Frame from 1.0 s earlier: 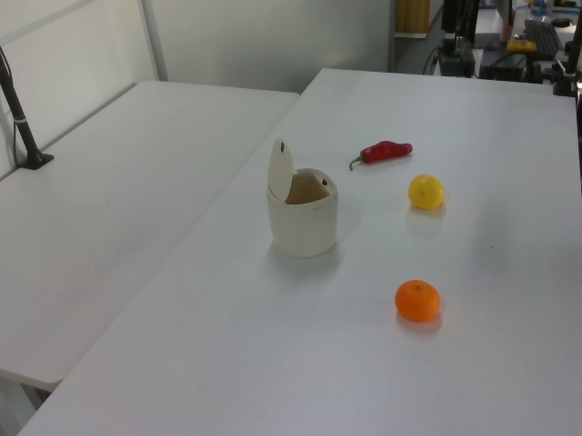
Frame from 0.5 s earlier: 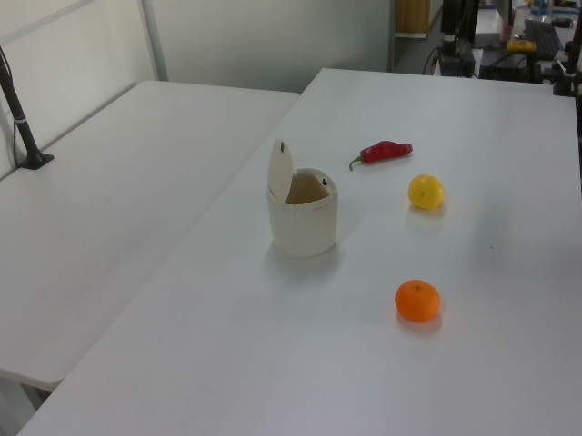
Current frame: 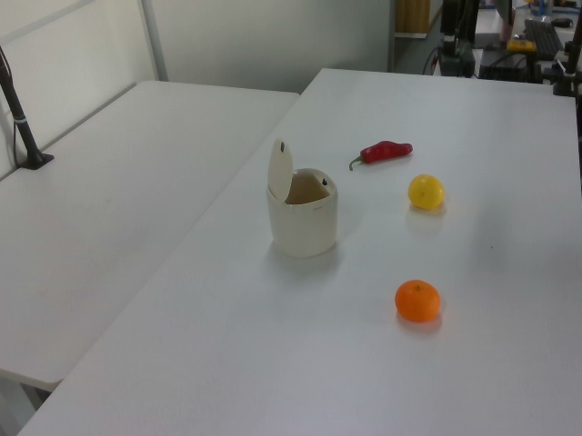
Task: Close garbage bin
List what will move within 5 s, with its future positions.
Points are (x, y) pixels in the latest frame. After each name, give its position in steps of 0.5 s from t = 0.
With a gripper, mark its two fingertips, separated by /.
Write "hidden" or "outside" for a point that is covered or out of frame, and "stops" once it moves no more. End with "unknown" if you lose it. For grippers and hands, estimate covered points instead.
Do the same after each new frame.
white garbage bin lid: (280, 171) (280, 171) (280, 171) (280, 171) (280, 171) (280, 171) (280, 171) (280, 171) (280, 171) (283, 172) (292, 176)
gripper: (460, 38)/(449, 54) (460, 40)/(449, 54) (454, 53)/(453, 55) (451, 58)/(451, 58) (413, 58)/(413, 59) (342, 49)/(342, 49) (297, 82)/(297, 82) (279, 122)/(279, 122) (265, 149)/(265, 149) (282, 152)/(281, 152) (295, 159)/(295, 159)

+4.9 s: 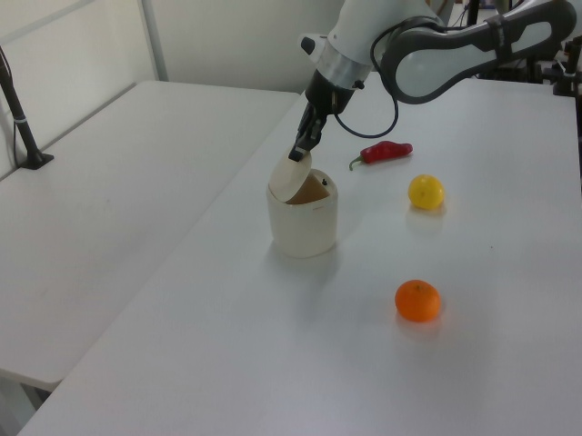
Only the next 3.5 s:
white garbage bin lid: (290, 174) (299, 181) (301, 186) stops
gripper: (293, 158)/(293, 158) (306, 166)/(306, 166) (312, 181)/(312, 181) (312, 182)/(312, 182) (323, 168)/(323, 168) (359, 119)/(359, 119) (418, 79)/(418, 79) (441, 60)/(433, 69)

